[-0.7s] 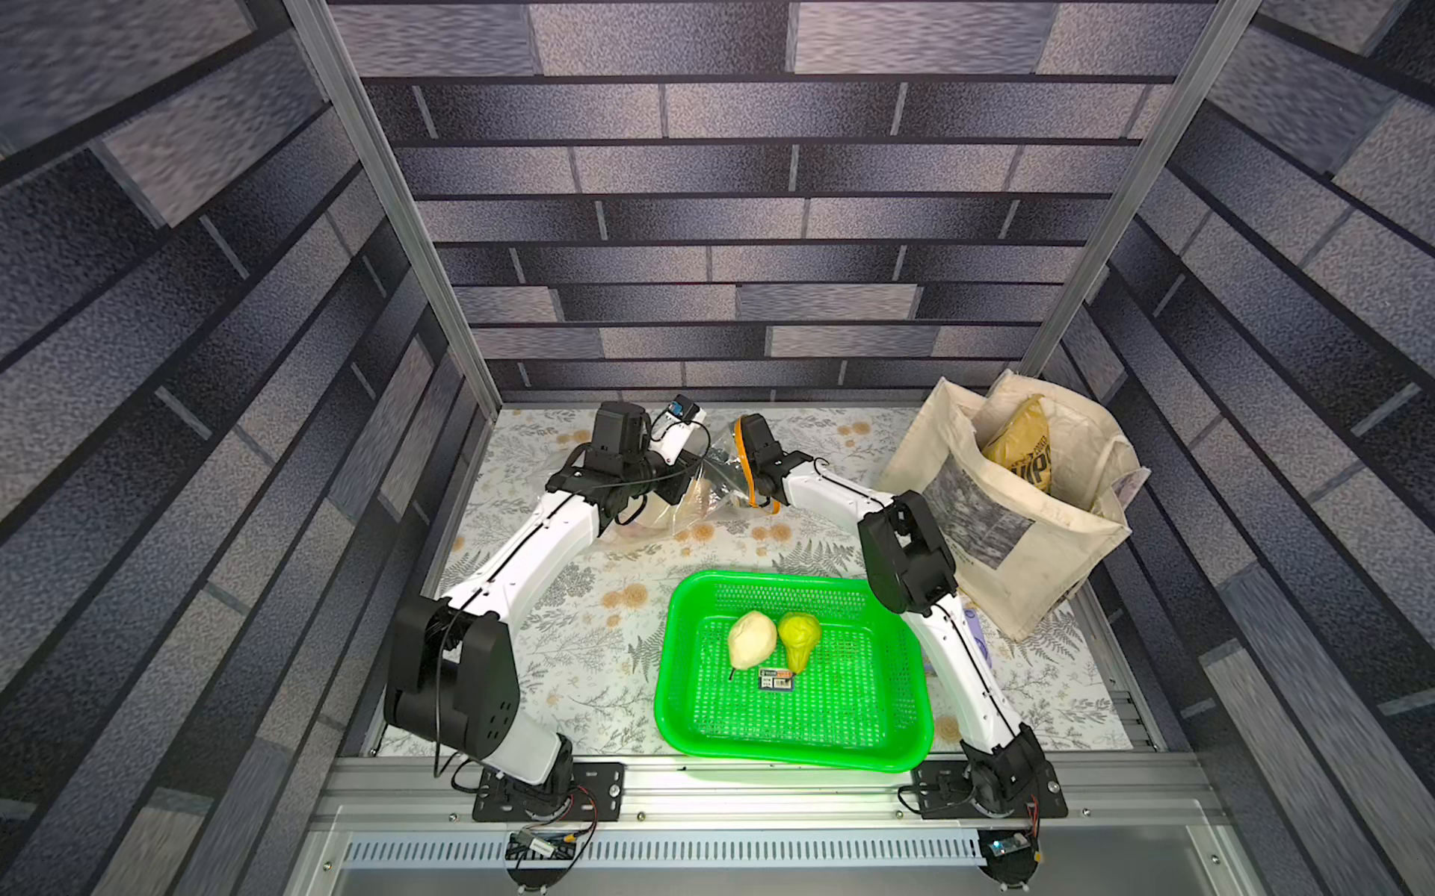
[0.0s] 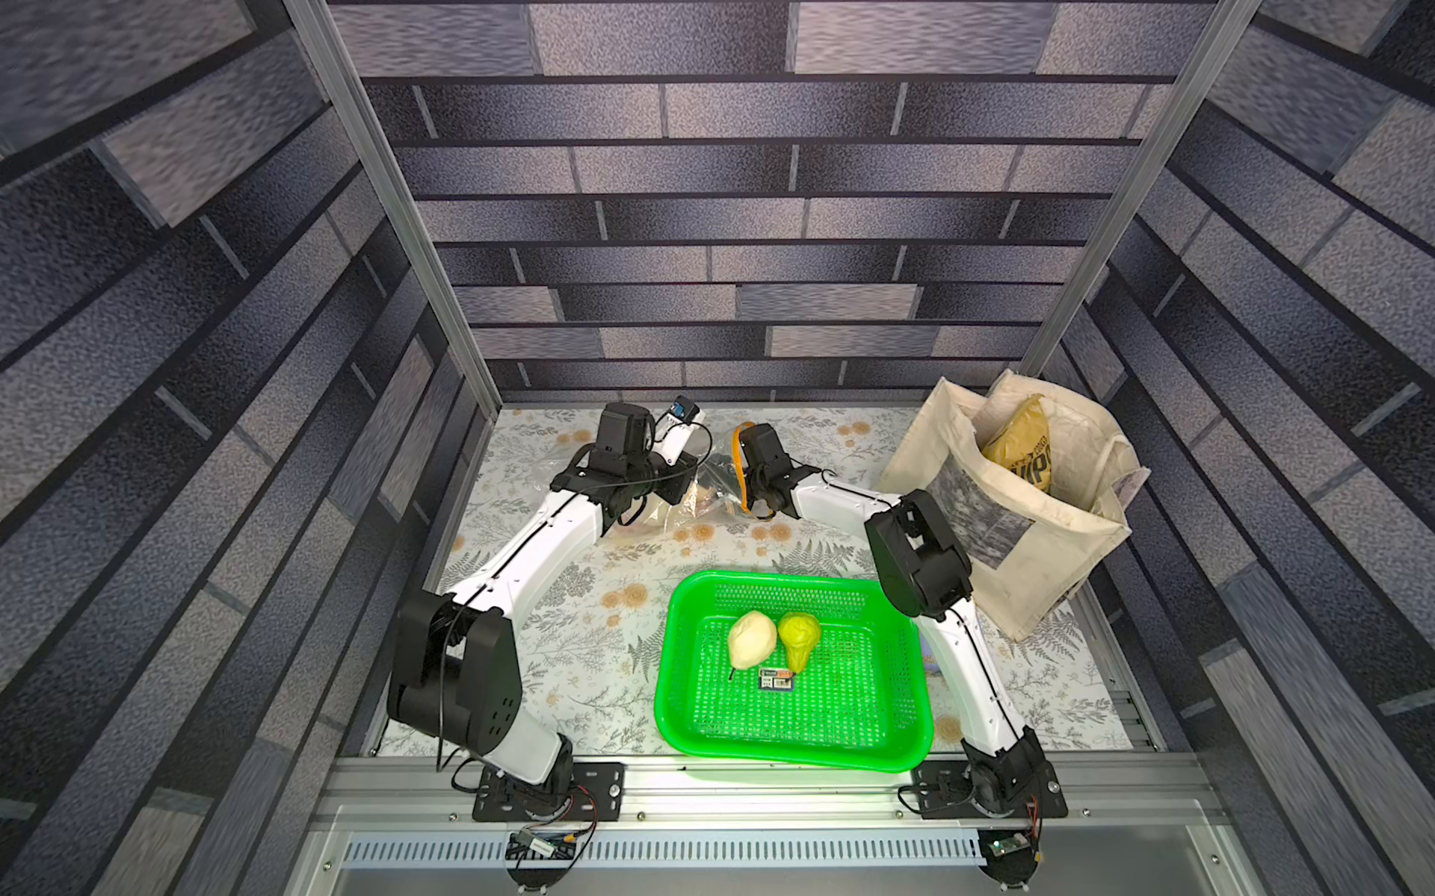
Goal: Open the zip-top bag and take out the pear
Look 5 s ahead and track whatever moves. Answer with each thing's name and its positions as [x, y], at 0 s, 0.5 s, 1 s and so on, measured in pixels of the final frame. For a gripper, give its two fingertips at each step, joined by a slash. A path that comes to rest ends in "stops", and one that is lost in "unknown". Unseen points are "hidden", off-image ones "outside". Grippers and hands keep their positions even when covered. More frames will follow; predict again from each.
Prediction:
round cream pear: [700, 495] [716, 480] [762, 467] [780, 489] [753, 574] [743, 668] [756, 715] stops
robot's left gripper: [694, 461]/[694, 461] [686, 464]/[687, 465] [674, 462]/[674, 462] [662, 463]/[662, 463] [664, 466]/[664, 466] [664, 466]/[664, 466] [664, 467]/[664, 467] [653, 466]/[682, 478] [608, 440]/[648, 445] [535, 525]/[582, 515] [527, 540]/[573, 527]
robot's right gripper: [692, 475]/[714, 492] [708, 472]/[731, 487] [762, 450]/[789, 460] [779, 485]/[800, 480] [755, 598]/[755, 567] [759, 677]/[742, 634] [745, 645]/[739, 602] [785, 493]/[814, 483] [854, 491]/[890, 491] [880, 495]/[921, 493] [891, 524]/[935, 521]

